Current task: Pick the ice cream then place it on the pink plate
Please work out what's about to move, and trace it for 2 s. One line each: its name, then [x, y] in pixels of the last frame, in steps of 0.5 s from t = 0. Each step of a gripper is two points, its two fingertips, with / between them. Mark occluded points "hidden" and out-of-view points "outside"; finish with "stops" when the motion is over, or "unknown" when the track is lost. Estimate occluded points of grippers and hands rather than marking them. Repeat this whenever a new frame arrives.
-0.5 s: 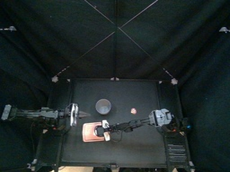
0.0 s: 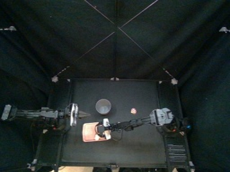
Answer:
right gripper: [96, 125]/[97, 135] [111, 115]/[115, 126] [132, 113]/[133, 124] [139, 111]/[139, 122] [137, 112]/[138, 123]

